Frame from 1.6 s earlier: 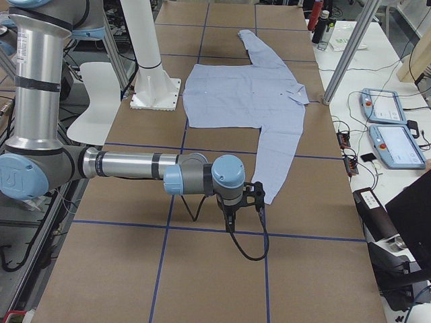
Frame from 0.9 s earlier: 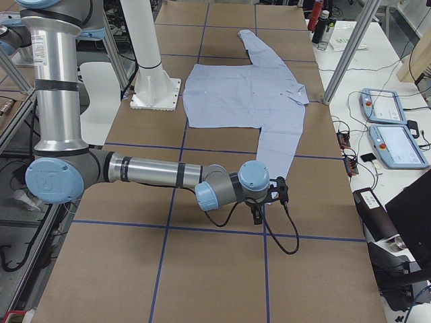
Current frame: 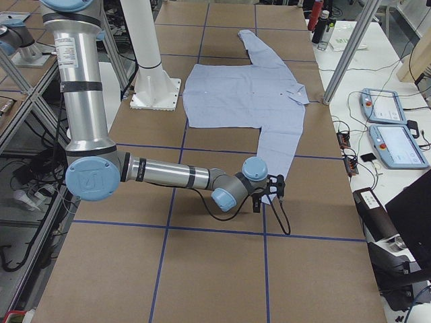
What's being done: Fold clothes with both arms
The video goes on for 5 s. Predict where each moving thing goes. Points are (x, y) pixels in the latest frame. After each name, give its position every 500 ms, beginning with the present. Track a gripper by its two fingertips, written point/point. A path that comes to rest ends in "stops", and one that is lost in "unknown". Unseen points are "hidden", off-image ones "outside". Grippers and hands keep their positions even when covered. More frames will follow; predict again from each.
light blue shirt: (251, 106) (251, 106) (251, 106) (251, 106) (251, 106) (251, 106) (251, 105) (249, 100) (248, 96) (246, 93) (246, 92)
robot's right gripper: (258, 188)/(257, 208) (254, 190)/(254, 207) (253, 189)/(252, 202) (254, 187)/(254, 198) (256, 186)/(256, 196) (256, 191)/(256, 191) (261, 181)/(261, 181) (275, 138)/(275, 138) (279, 93)/(280, 93) (278, 66)/(278, 66) (277, 59)/(277, 59)

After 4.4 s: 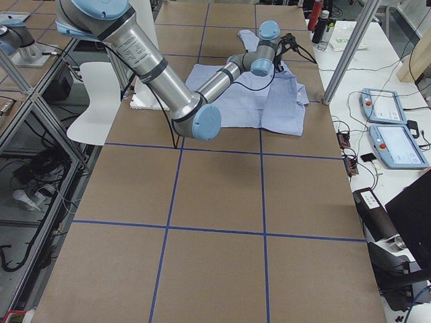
robot's right gripper: (278, 69)/(278, 69) (278, 59)/(278, 59) (272, 66)/(272, 66) (269, 71)/(269, 71) (266, 73)/(266, 73) (263, 71)/(264, 73) (259, 66)/(264, 72) (262, 69)/(266, 78) (266, 78)/(267, 89) (267, 83)/(267, 90) (269, 83)/(269, 84)

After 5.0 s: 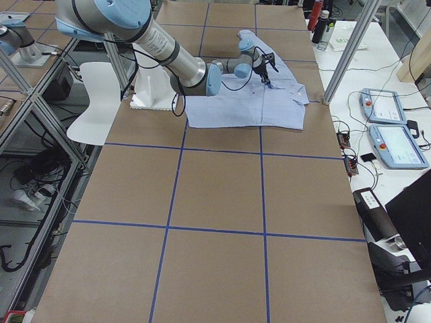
robot's right gripper: (269, 83)/(269, 84) (271, 80)/(271, 81) (270, 77)/(270, 77) (267, 76)/(267, 76) (267, 75)/(268, 75) (263, 74)/(267, 73) (264, 67)/(273, 68) (271, 61)/(276, 69) (273, 72)/(276, 82) (273, 79)/(275, 87) (272, 81)/(273, 89)

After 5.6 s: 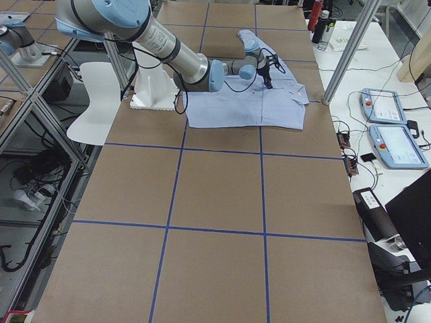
robot's left gripper: outside outside outside outside outside outside outside/(260, 1) (251, 12)/(253, 17) (247, 21)/(249, 26) (245, 25)/(247, 29) (243, 30)/(244, 33)
robot's right gripper: (270, 81)/(271, 88) (268, 79)/(270, 86) (267, 78)/(268, 85) (261, 72)/(263, 79) (257, 64)/(258, 71) (260, 53)/(262, 61) (261, 51)/(264, 61) (261, 62)/(266, 71) (259, 81)/(264, 92) (253, 94)/(256, 107) (252, 99)/(254, 112)

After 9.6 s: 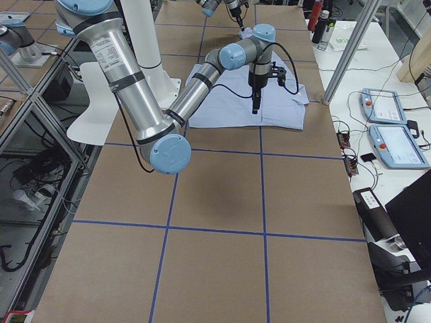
robot's left gripper: (243, 31)/(243, 31) (245, 30)/(245, 30) (254, 26)/(254, 26) (266, 24)/(266, 24) (269, 32)/(269, 32) (272, 43)/(272, 43) (272, 55)/(272, 55) (261, 81)/(261, 81) (261, 100)/(261, 100) (260, 100)/(262, 102) (259, 90)/(261, 94)
robot's right gripper: (254, 100)/(254, 114) (254, 101)/(255, 114) (252, 104)/(253, 118) (255, 109)/(257, 123) (254, 118)/(258, 133) (254, 118)/(258, 133) (255, 120)/(258, 135) (255, 120)/(259, 135) (255, 120)/(259, 135) (255, 120)/(259, 135) (252, 111)/(256, 127)

